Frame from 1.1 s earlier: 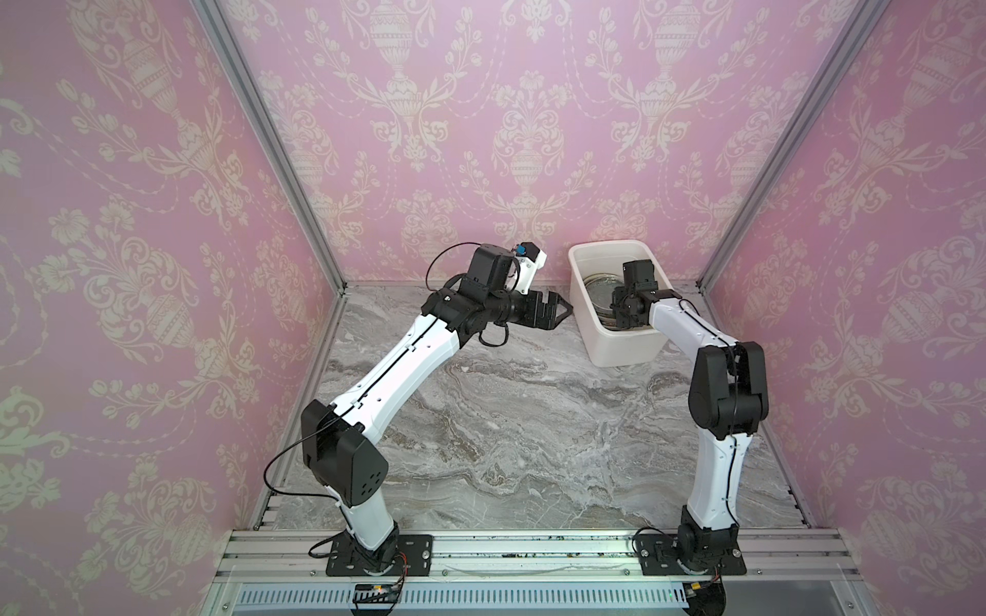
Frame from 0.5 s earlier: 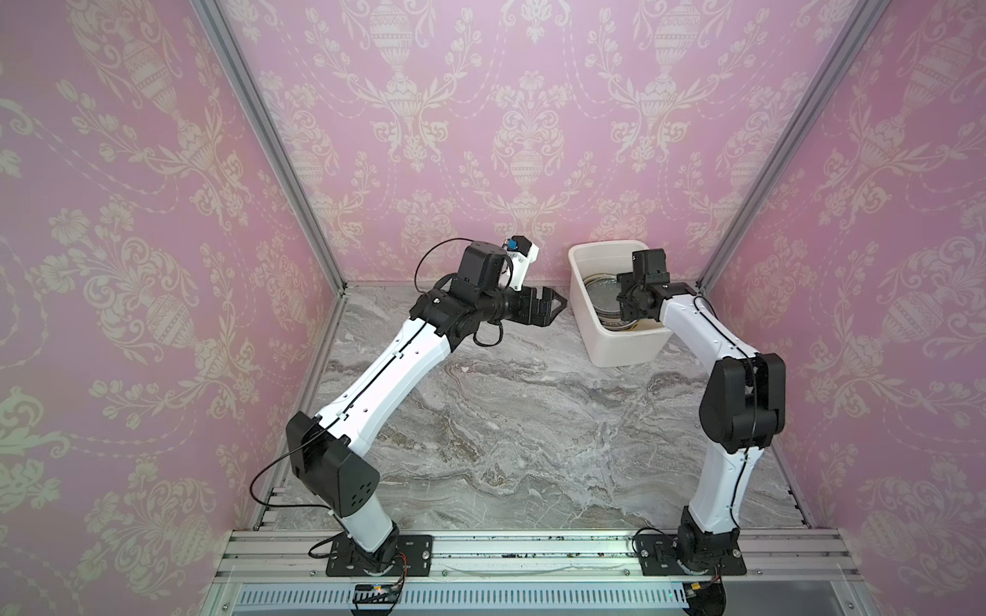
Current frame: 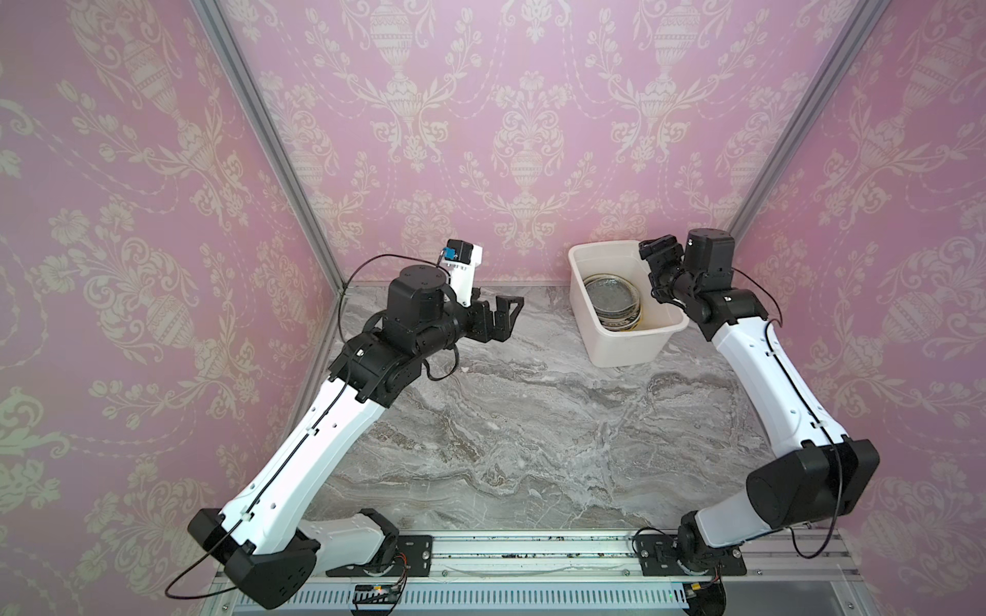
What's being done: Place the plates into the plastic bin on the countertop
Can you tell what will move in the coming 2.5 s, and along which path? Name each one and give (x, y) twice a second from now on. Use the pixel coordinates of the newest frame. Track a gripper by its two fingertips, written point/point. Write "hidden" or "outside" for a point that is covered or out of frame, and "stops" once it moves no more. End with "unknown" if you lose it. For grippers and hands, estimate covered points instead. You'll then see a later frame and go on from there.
robot's left gripper: (480, 292)/(522, 302) (414, 321)/(459, 321) (363, 380)/(403, 367) (357, 379)/(394, 368) (370, 383)/(407, 375) (371, 374)/(409, 368)
robot's right gripper: (643, 243)/(653, 273) (655, 309)/(679, 323) (652, 366)/(687, 375) (648, 370)/(684, 379) (628, 368)/(664, 371) (626, 366)/(661, 367)

